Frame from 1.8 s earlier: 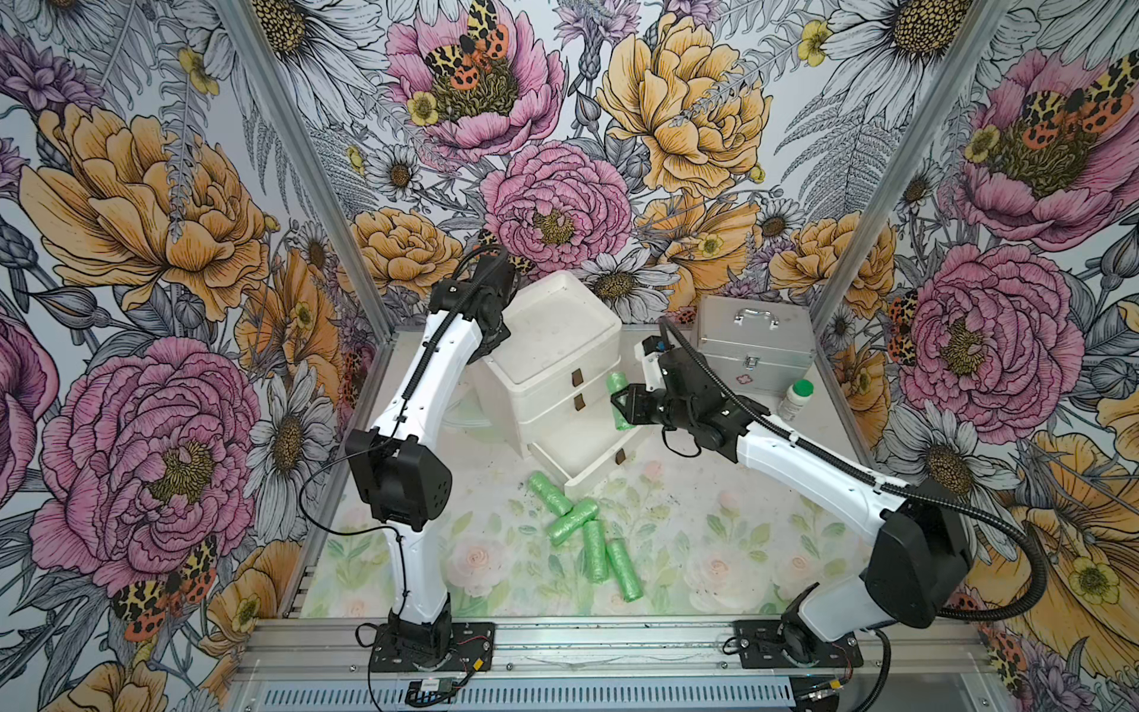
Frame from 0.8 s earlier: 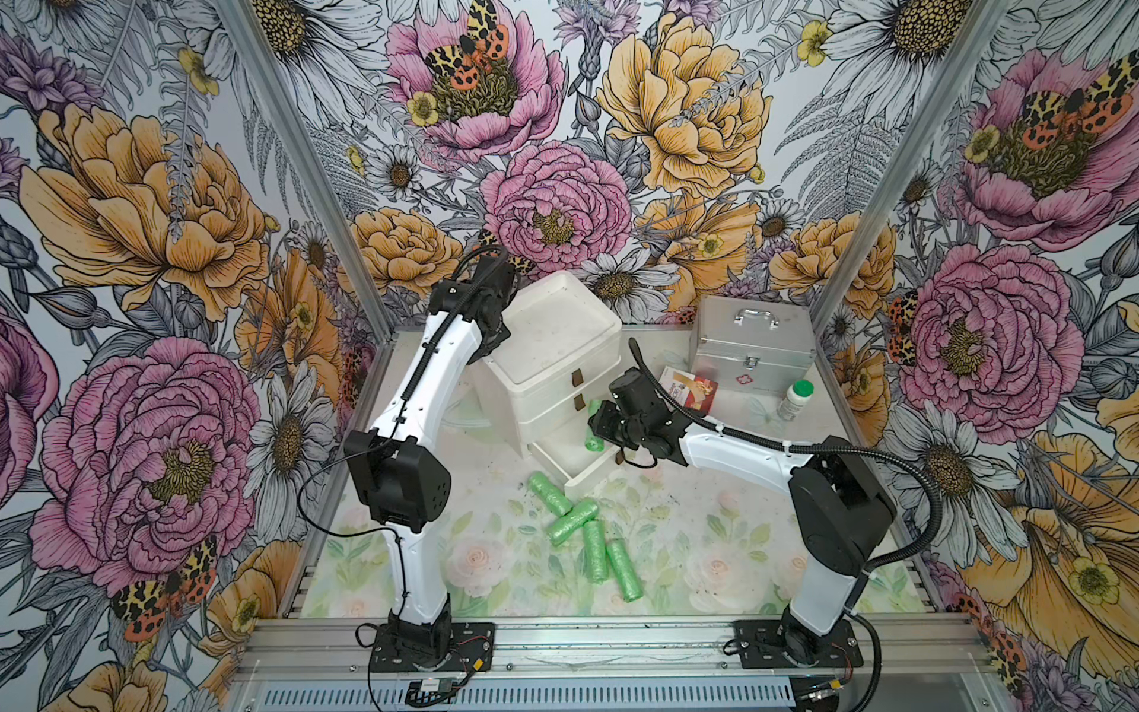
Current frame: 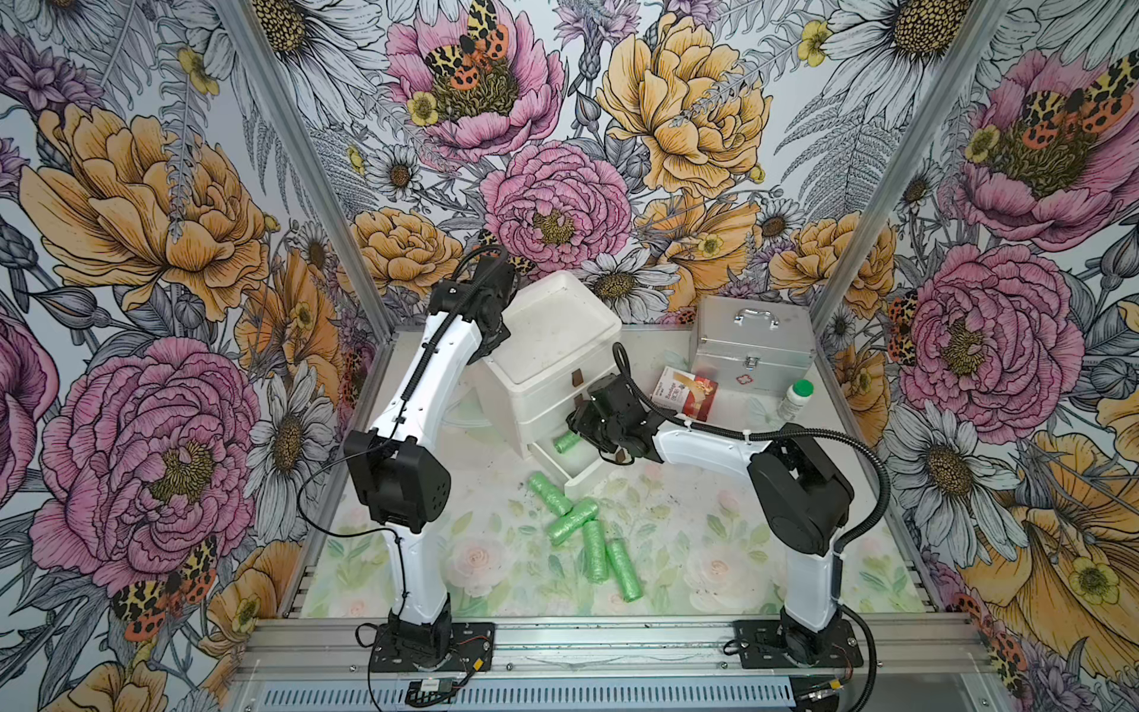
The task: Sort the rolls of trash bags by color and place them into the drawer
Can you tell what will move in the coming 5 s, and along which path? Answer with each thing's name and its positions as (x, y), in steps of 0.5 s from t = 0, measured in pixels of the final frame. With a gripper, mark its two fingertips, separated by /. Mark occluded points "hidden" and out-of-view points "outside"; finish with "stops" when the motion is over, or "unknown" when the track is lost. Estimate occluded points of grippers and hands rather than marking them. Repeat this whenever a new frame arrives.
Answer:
green trash bag roll: (623, 568) (623, 568) (623, 568) (624, 567) (629, 565) (627, 484) (615, 433) (601, 432) (585, 439) (599, 445) (598, 443)
robot's right gripper: (569, 418)/(586, 430) (580, 418)/(600, 424) (603, 512)/(628, 507) (613, 564)/(637, 554) (622, 567)/(630, 564) (622, 467)/(630, 467) (612, 424)/(618, 428) (596, 425)/(601, 430) (584, 421)/(605, 439) (584, 427)/(608, 438) (586, 537)/(613, 531)

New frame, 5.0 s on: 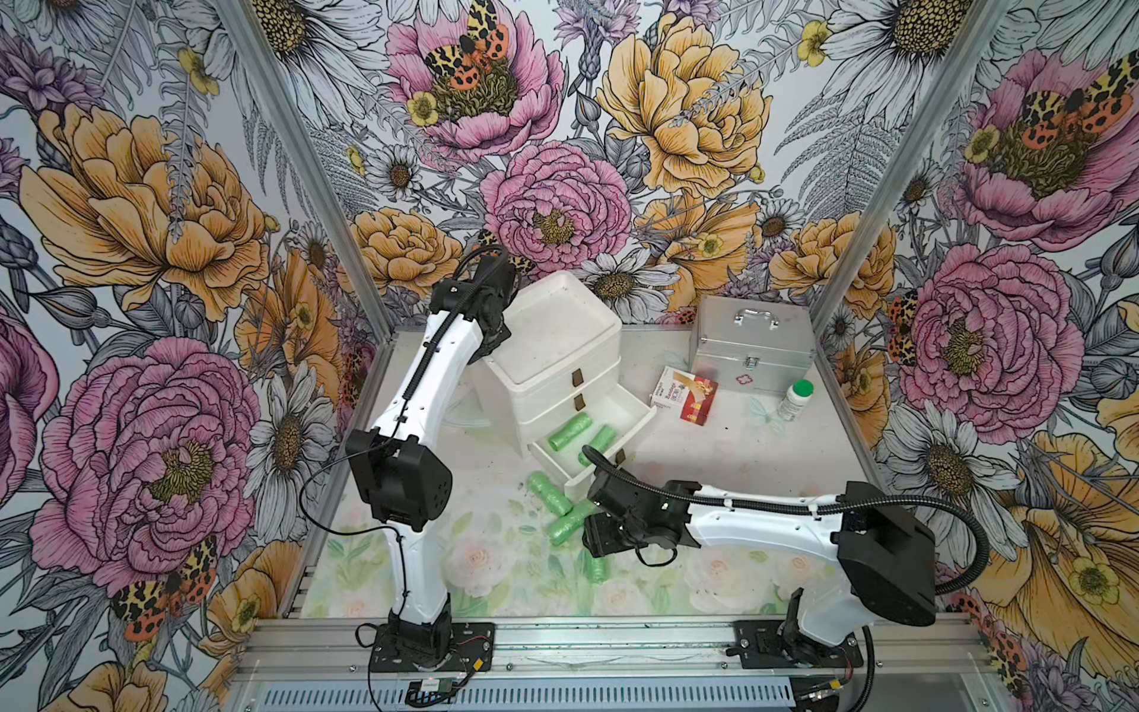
green trash bag roll: (594, 550) (599, 550) (615, 499) (619, 455) (608, 439) (596, 431) (584, 435) stops
robot's right gripper: (585, 540)/(613, 533) (589, 551)/(606, 545) (601, 527)/(608, 525) (610, 427)/(617, 429) (601, 417)/(607, 420) (596, 419)/(603, 425) (576, 417)/(602, 434) (538, 484)/(564, 473) (526, 499)/(548, 480) (527, 497)/(546, 476) (522, 497)/(538, 478)

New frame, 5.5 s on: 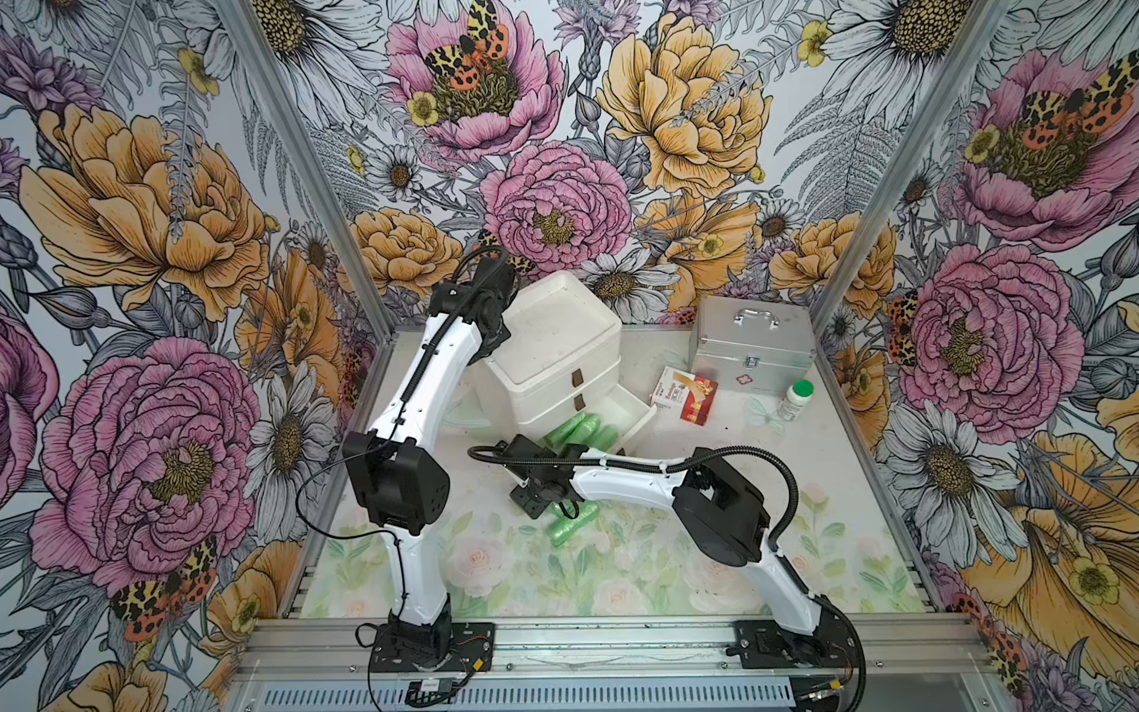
green trash bag roll: (546, 497) (543, 493) (605, 433) (619, 431) (605, 430) (591, 440) stops
robot's right gripper: (522, 502)/(536, 486) (522, 487)/(529, 481) (584, 416)/(592, 416) (610, 406)/(617, 411) (600, 407)/(612, 418) (587, 411)/(608, 424) (585, 463)/(611, 476) (581, 508)/(603, 525) (566, 508)/(586, 525) (561, 519)/(574, 529) (563, 522)/(570, 525)

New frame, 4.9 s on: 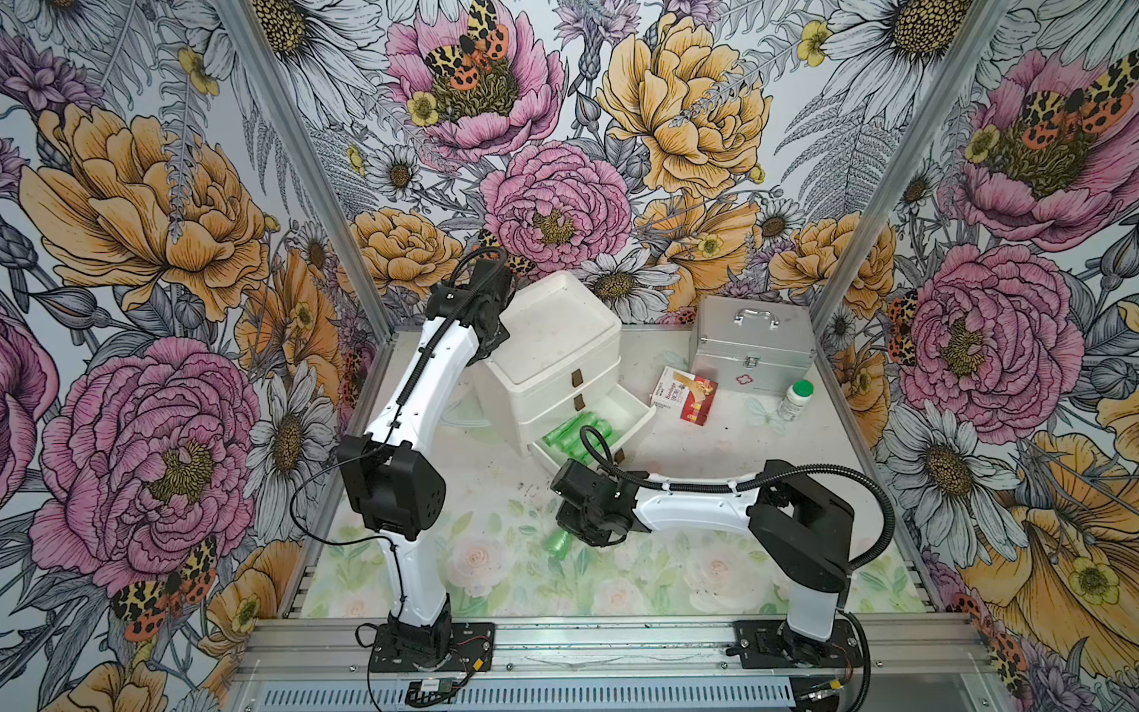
green trash bag roll: (568, 532) (594, 448) (602, 418) (600, 424) (603, 424) (603, 424) (599, 420) hidden hidden hidden hidden
white drawer with brown handle: (591, 438) (591, 438) (591, 438) (591, 438) (591, 438) (591, 438) (583, 433) (569, 419) (561, 412) stops
robot's right gripper: (564, 523)/(570, 527) (579, 434)/(584, 438) (600, 406)/(605, 410) (591, 400)/(614, 419) (623, 402)/(640, 413) (651, 462)/(651, 462) (621, 449)/(621, 449) (596, 429)/(596, 429) (587, 423)/(587, 423) (582, 419)/(582, 419) (589, 411)/(591, 412)

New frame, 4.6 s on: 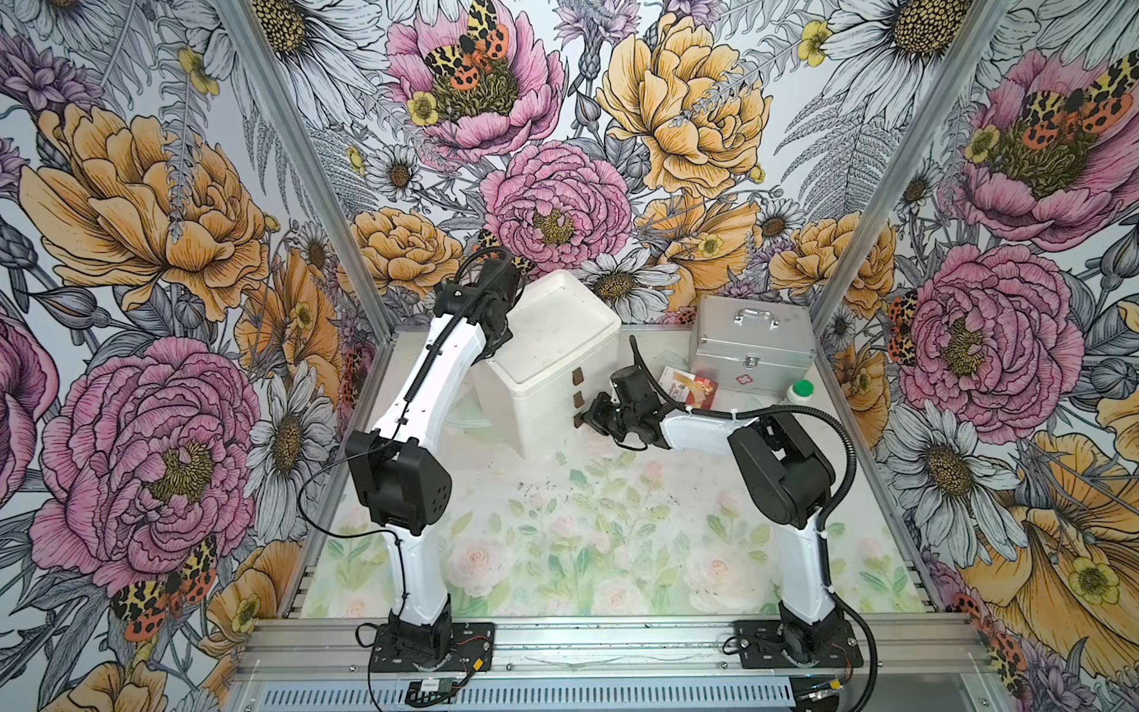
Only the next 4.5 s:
robot's left gripper: (472, 350)/(479, 346) (472, 352)/(481, 346) (473, 340)/(513, 312) (404, 329)/(452, 290) (341, 390)/(393, 355) (408, 434)/(462, 426) (411, 444)/(461, 435) (422, 435)/(469, 428) (428, 410)/(474, 405) (434, 414)/(479, 411)
robot's right gripper: (581, 417)/(581, 417) (595, 409)/(599, 412) (619, 414)/(643, 422) (663, 407)/(706, 412) (733, 413)/(788, 416) (753, 428)/(808, 429) (764, 436)/(820, 441) (754, 443)/(808, 445) (752, 435)/(801, 439) (746, 418)/(792, 423)

